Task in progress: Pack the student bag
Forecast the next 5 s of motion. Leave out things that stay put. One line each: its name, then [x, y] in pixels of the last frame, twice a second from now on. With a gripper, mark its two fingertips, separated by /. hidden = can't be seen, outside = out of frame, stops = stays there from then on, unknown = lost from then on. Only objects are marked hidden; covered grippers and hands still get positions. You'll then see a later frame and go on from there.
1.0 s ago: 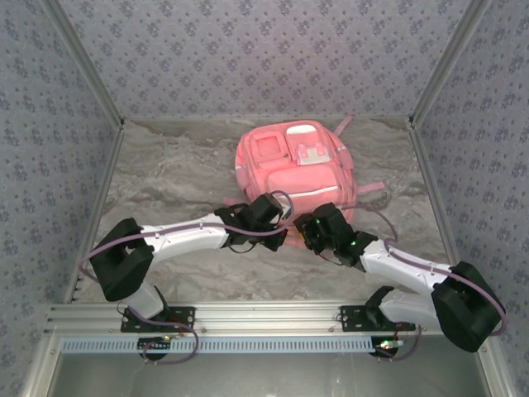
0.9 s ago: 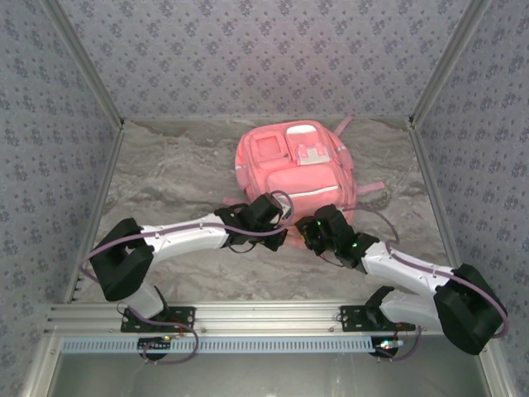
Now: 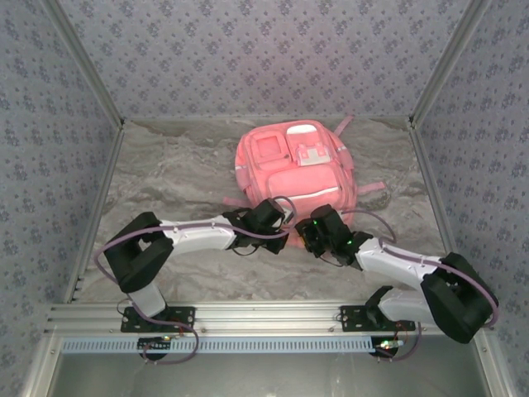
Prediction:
robot's left gripper: [283, 241]/[283, 241] [281, 242]/[285, 244] [278, 243]/[287, 247] [278, 241]/[278, 241] [271, 235]/[271, 235] [256, 227]/[256, 227] [246, 207]/[246, 207] [230, 201]/[241, 200] [200, 192]/[226, 189] [189, 184]/[218, 185] [157, 198]/[186, 196]
robot's right gripper: [298, 228]/[301, 236] [297, 228]/[299, 232] [296, 227]/[297, 231] [297, 230]/[297, 230] [300, 226]/[300, 227] [307, 225]/[307, 225] [307, 226]/[307, 226] [304, 225]/[304, 226] [277, 229]/[277, 229] [267, 216]/[293, 222] [310, 196]/[342, 187]

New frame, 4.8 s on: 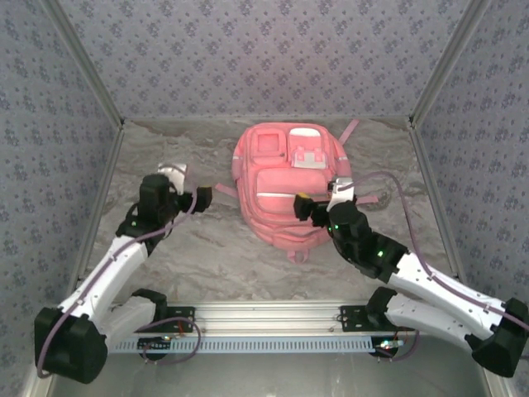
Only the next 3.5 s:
robot's left gripper: [177, 183]/[206, 187] [147, 201]/[175, 196] [156, 195]/[182, 193] [155, 189]/[182, 189] [145, 192]/[173, 188] [151, 191]/[178, 188] stops
robot's right gripper: [301, 194]/[332, 193] [334, 194]/[366, 188] [353, 192]/[383, 193] [351, 182]/[380, 183] [350, 188]/[379, 188] stops

